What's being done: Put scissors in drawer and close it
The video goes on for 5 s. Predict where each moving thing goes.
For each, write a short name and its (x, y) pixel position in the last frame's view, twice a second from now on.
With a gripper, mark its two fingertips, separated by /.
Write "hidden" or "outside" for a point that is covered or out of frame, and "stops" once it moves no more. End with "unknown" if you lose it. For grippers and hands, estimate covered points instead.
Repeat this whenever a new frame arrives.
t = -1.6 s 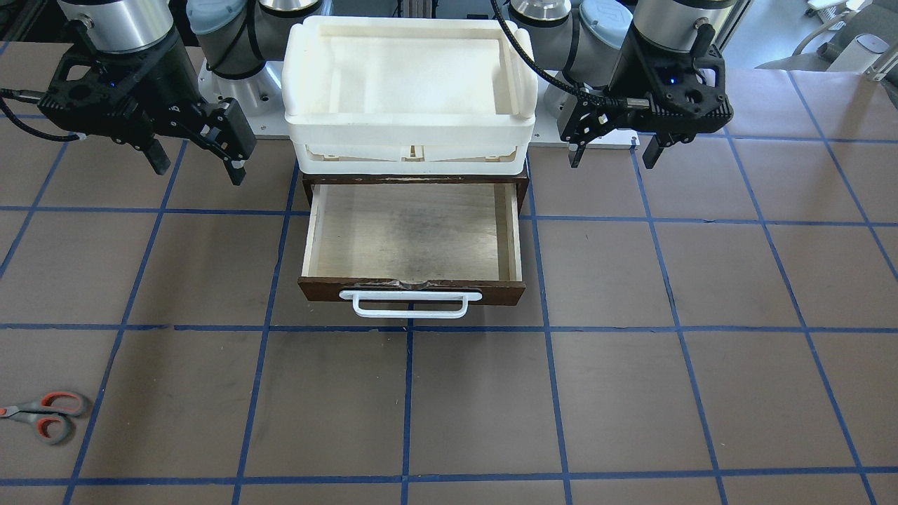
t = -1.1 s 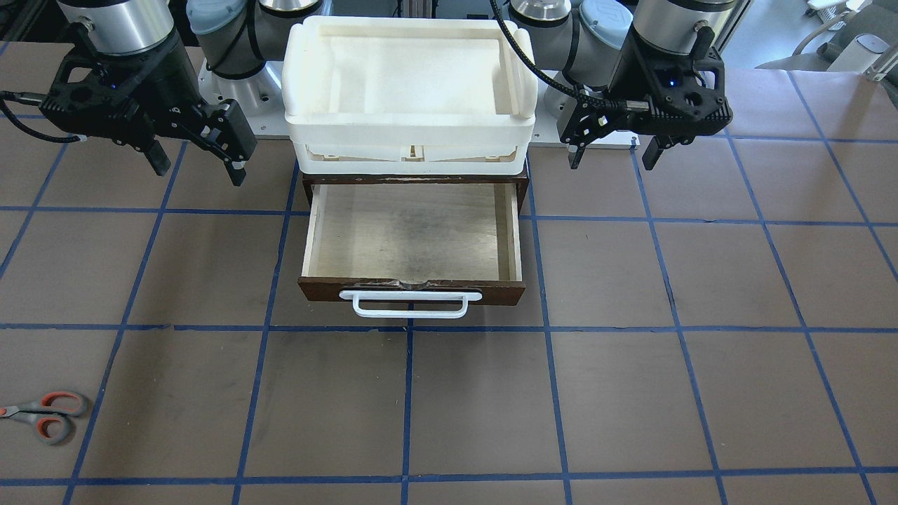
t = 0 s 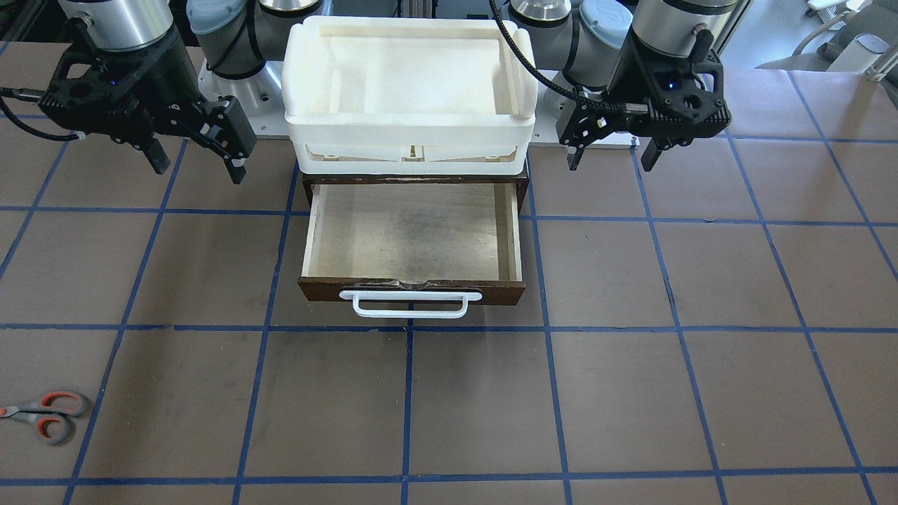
robot's right gripper: (239, 182)/(170, 173) (238, 184)/(168, 176) (216, 200)/(142, 204) (166, 223)/(92, 248) (88, 265)/(20, 309) (45, 295)/outside (31, 318)/outside (18, 348)/outside (19, 367)/outside (26, 378)/(3, 434) (30, 382)/(9, 436)

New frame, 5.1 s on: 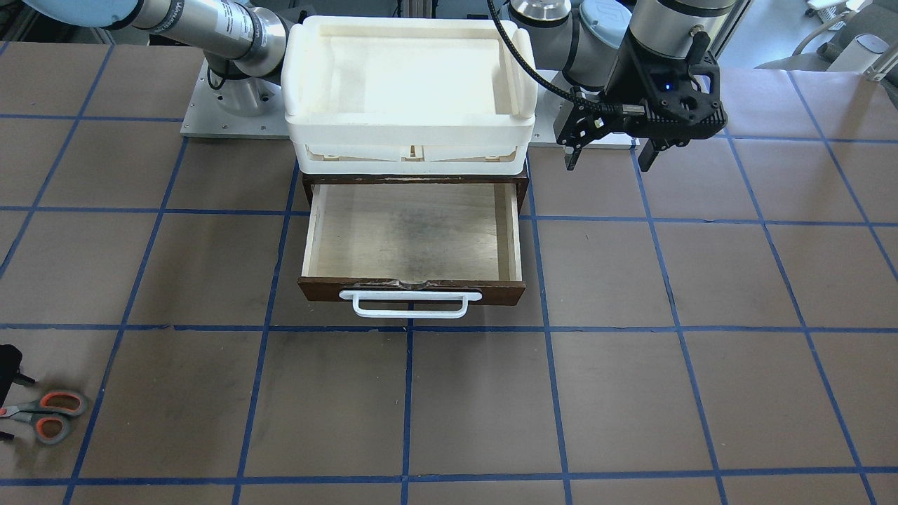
scissors with orange and grey handles: (34, 415) (37, 413) (46, 398) (59, 374) (121, 337) (230, 294) (303, 276) (377, 258) (408, 248) (410, 243) (412, 240)
robot's right gripper: (30, 383)/(10, 435) (30, 401)/(23, 422) (23, 403)/(17, 422) (17, 379)/(11, 399) (101, 326)/(95, 347) (250, 272)/(244, 292) (350, 246)/(346, 264) (389, 241)/(388, 259) (397, 234)/(397, 251) (400, 230)/(401, 247) (401, 227)/(401, 244)

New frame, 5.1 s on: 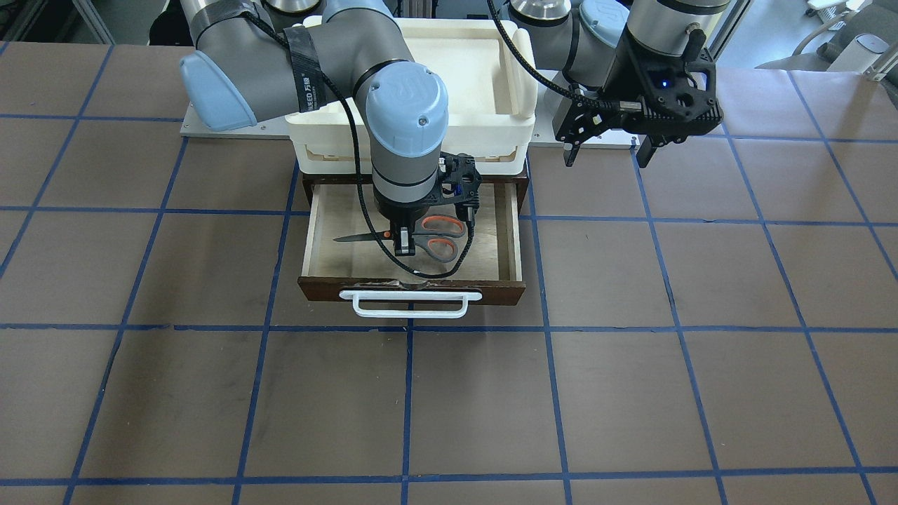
robot's left gripper: (637, 163)/(570, 163) (637, 163)/(571, 163) (637, 165)/(570, 164) (637, 176)/(570, 176) (627, 198)/(556, 196) (572, 258)/(501, 251) (511, 321)/(445, 309) (486, 368)/(425, 357) (473, 369)/(417, 358) (473, 357)/(418, 346) (471, 334)/(416, 323)
robot's right gripper: (400, 227)/(401, 244) (401, 226)/(402, 245) (407, 221)/(403, 270) (376, 261)/(330, 304) (288, 262)/(214, 284) (225, 249)/(144, 254) (225, 228)/(149, 222) (248, 217)/(177, 214) (240, 215)/(168, 210) (239, 209)/(167, 204) (239, 204)/(166, 200)

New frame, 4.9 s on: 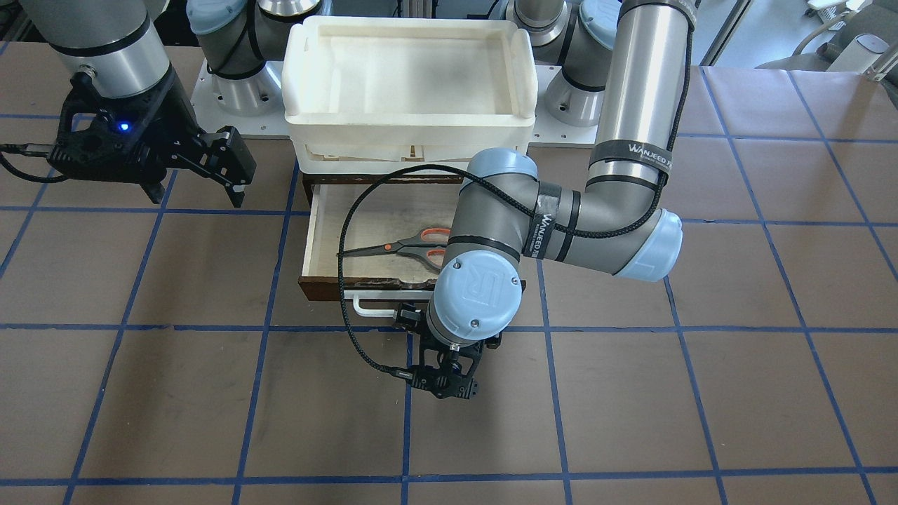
scissors with orange and grey handles: (413, 250) (413, 235) (414, 221) (415, 206) hidden hidden hidden hidden hidden hidden hidden
wooden drawer with white handle: (411, 247) (413, 235) (415, 223) (417, 211) (416, 203) (416, 196) (415, 190) (415, 187) stops
robot's left gripper: (470, 338)/(416, 326) (475, 318)/(421, 307) (480, 301)/(426, 288) (484, 282)/(432, 270) (486, 272)/(434, 260) (488, 259)/(436, 247) (490, 248)/(439, 236) (490, 243)/(440, 231) (492, 233)/(442, 222) (493, 233)/(443, 222) (499, 254)/(445, 242)

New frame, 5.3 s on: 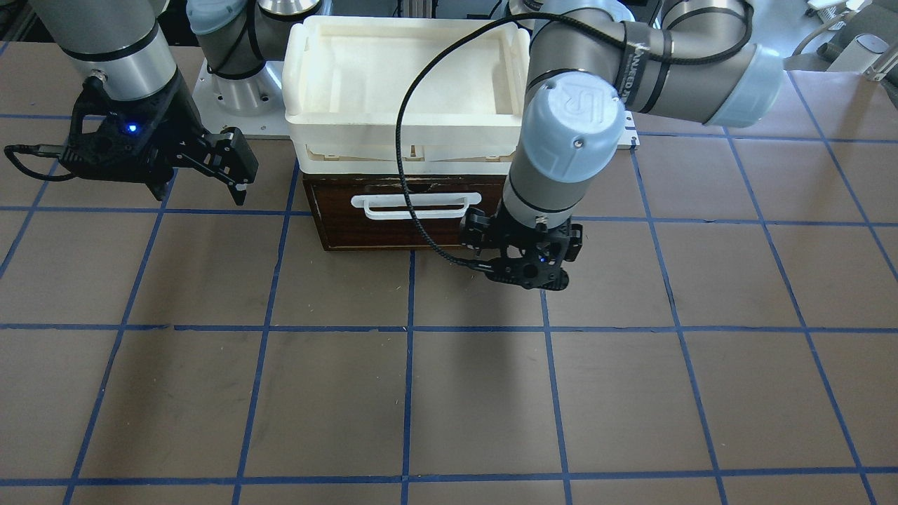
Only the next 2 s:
robot's left gripper: (542, 259)/(482, 251) (620, 210)/(549, 208) (654, 169)/(579, 165) (669, 157)/(596, 151) (672, 154)/(600, 152)

